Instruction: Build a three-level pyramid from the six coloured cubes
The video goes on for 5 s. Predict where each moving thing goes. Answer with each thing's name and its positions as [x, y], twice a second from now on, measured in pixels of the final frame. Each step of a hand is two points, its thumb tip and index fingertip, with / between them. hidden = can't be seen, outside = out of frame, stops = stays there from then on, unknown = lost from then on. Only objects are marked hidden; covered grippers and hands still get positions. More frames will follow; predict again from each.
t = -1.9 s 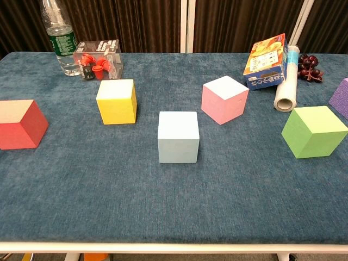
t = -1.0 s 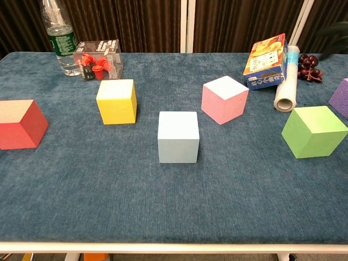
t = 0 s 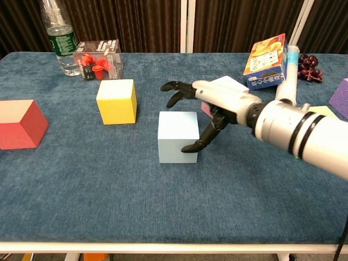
light blue cube: [178, 137] [179, 111] [177, 97] [171, 98] [168, 100] stops
yellow cube: [117, 102] [117, 102] [117, 102] [117, 102] [117, 102] [117, 102] [117, 102] [117, 102] [117, 102] [119, 101] [128, 98]
left robot hand: outside outside outside outside outside outside [16, 64]/[48, 31] [85, 94]/[117, 53] [104, 110]/[131, 72] [117, 110]/[140, 73] [125, 106]/[151, 72]
right robot hand: [182, 150]/[162, 89] [179, 122]/[162, 68] [175, 105]/[160, 59] [169, 106]/[155, 62] [167, 107]/[153, 64] [192, 89]/[182, 46] [286, 33]/[288, 0] outside outside outside outside

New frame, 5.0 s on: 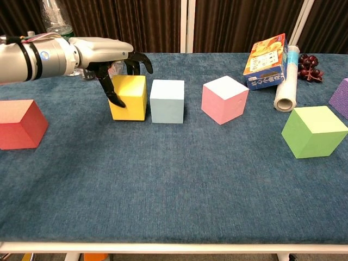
yellow cube: [128, 98] [134, 97] [138, 99] [139, 99] stops
left robot hand: [125, 106]/[151, 72] [130, 104]/[160, 73] [135, 107]/[164, 75] [136, 107]/[165, 75] [137, 108]/[166, 77] [137, 109]/[165, 78] [138, 108]/[166, 77] [138, 108]/[167, 76] [135, 108]/[165, 75] [85, 89]/[113, 50] [10, 101]/[41, 54]

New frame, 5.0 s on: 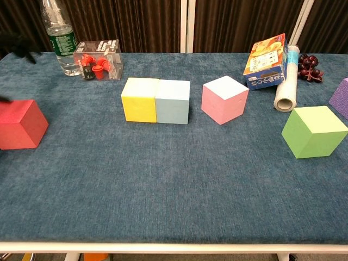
light blue cube: [173, 102] [173, 102] [173, 102] [173, 102] [173, 102] [173, 102] [174, 102] [176, 102] [177, 102] [180, 103] [181, 103]
yellow cube: [141, 100] [141, 100] [141, 100] [141, 100] [141, 100] [141, 100] [143, 101] [144, 101] [144, 101] [147, 101] [148, 102]
red cube: [18, 124] [18, 124] [18, 124] [40, 103] [91, 77] [101, 86] [110, 92] [110, 93] [113, 95] [112, 95] [113, 98]
left robot hand: [10, 101]/[41, 54] [0, 130]/[29, 84] [3, 138]/[30, 91] [30, 114]/[54, 76] [81, 86]/[105, 53] [95, 94]/[116, 64] [106, 100]/[126, 70] [105, 101]/[124, 71] [109, 102]/[127, 73] [109, 103]/[126, 73] [110, 107]/[128, 76]

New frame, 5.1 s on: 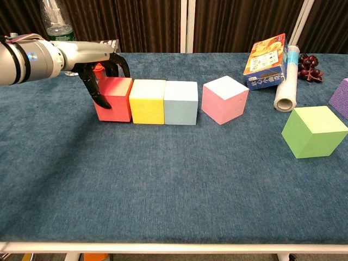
pink cube: [225, 99] [225, 99] [225, 99] [225, 99] [225, 99] [225, 99] [225, 99] [225, 99] [225, 99] [226, 98] [240, 73]
left robot hand: [110, 108]/[128, 77] [114, 109]/[131, 78] [116, 110]/[133, 79] [117, 110]/[135, 79] [117, 112]/[137, 77] [108, 110]/[130, 71] [69, 87]/[89, 38] [32, 83]/[50, 30] [15, 82]/[32, 29] [14, 82]/[30, 29] [8, 81]/[23, 27]
right robot hand: outside outside outside outside outside outside outside [267, 96]/[231, 47] [252, 104]/[216, 59] [237, 105]/[206, 69] [251, 81]/[222, 39]

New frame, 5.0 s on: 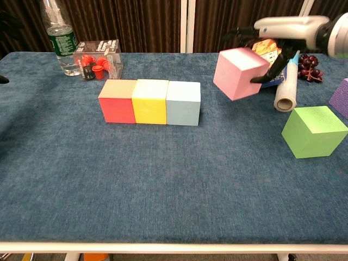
pink cube: [240, 73] [210, 61] [168, 62] [142, 65] [140, 70] [141, 72] [141, 72] [141, 72] [141, 72] [141, 70] [139, 59]
left robot hand: [8, 81]/[23, 27] [5, 81]/[21, 24] [5, 86]/[22, 28] [7, 87]/[25, 29] [9, 85]/[27, 28] [29, 76]/[48, 19] [83, 66]/[105, 11] [122, 66]/[141, 16] [141, 73]/[158, 28] [140, 78]/[155, 36] [138, 68]/[154, 29]
right robot hand: [251, 81]/[222, 39] [219, 70]/[198, 26] [173, 70]/[158, 26] [144, 73]/[134, 29] [142, 78]/[132, 33] [163, 70]/[153, 30] [247, 36]/[244, 8] [292, 26]/[288, 0] [300, 33]/[295, 0] [302, 38]/[297, 0] [305, 37]/[299, 0]

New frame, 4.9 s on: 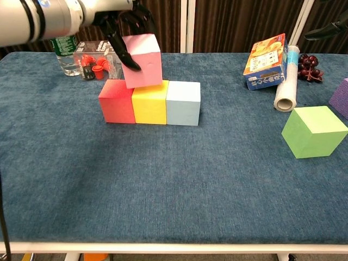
pink cube: [140, 61] [134, 56] [127, 66] [129, 70] [130, 72] stops
left robot hand: [140, 69]/[154, 30] [129, 66]/[154, 28] [121, 74]/[147, 42] [124, 79]/[150, 49] [125, 80]/[151, 52] [125, 81]/[151, 53] [124, 82]/[152, 51] [119, 79]/[150, 34] [87, 62]/[117, 5] [35, 65]/[56, 16] [27, 64]/[47, 17]
right robot hand: [305, 36]/[299, 0] [306, 39]/[299, 0] [305, 42]/[296, 2] [305, 43]/[297, 3] [306, 44]/[298, 4] [306, 44]/[298, 5] [307, 43]/[298, 5] [315, 45]/[304, 4] [337, 69]/[319, 16] [347, 126]/[314, 66] [331, 148]/[296, 88]

